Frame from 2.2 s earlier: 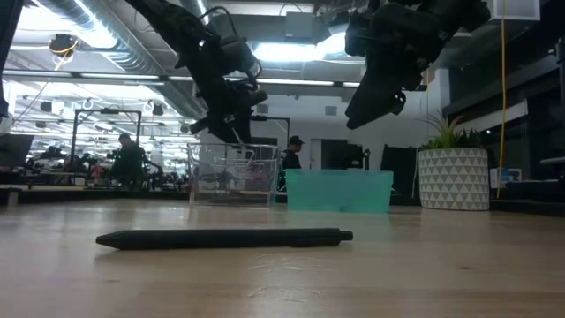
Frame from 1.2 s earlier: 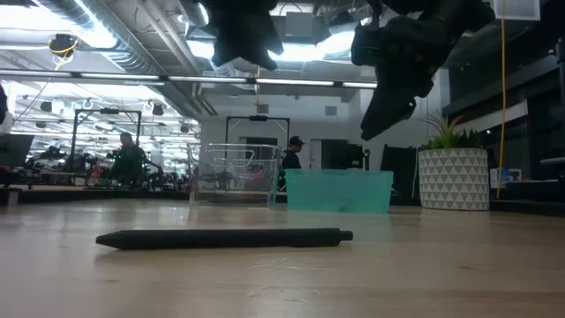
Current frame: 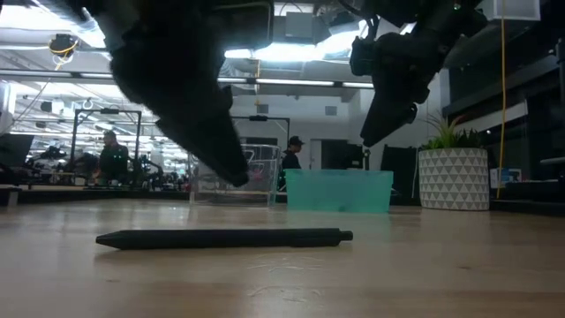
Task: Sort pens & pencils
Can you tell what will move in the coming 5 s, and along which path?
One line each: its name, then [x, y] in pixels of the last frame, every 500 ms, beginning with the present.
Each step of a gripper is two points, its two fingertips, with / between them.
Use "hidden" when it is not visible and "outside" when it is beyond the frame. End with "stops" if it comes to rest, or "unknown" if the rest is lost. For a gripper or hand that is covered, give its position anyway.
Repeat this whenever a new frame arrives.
black pen: [224, 238] [231, 242] [239, 236] [243, 235] [240, 232] [217, 182] [230, 111] [234, 125] [233, 161] [231, 197] [231, 197]
robot's left gripper: [240, 190]/[237, 182] [236, 247]/[232, 249] [201, 252]/[196, 260] [208, 252]/[203, 260] [206, 254]/[206, 255] [200, 204]/[199, 205] [212, 107]/[212, 107] [235, 117]/[236, 117] [232, 139]/[234, 138] [237, 136]/[244, 134] [246, 105]/[252, 97]

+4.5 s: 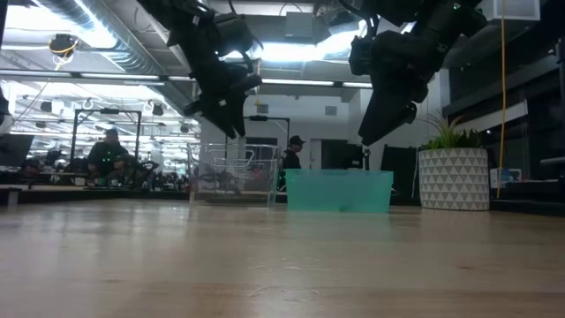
robot's left gripper: [237, 136]/[244, 134] [246, 105]/[252, 97] [243, 81]/[247, 70] [213, 8]/outside outside [140, 12]/outside [147, 32]/[138, 20] [148, 52]/[140, 40] [149, 59]/[140, 48] stops
robot's right gripper: [360, 141]/[363, 148] [361, 141]/[364, 148] [358, 123]/[359, 131] [382, 31]/[380, 45] outside/[436, 13] [453, 45]/[443, 63] [457, 65]/[446, 81] [457, 68]/[446, 81] [465, 64]/[450, 78] stops

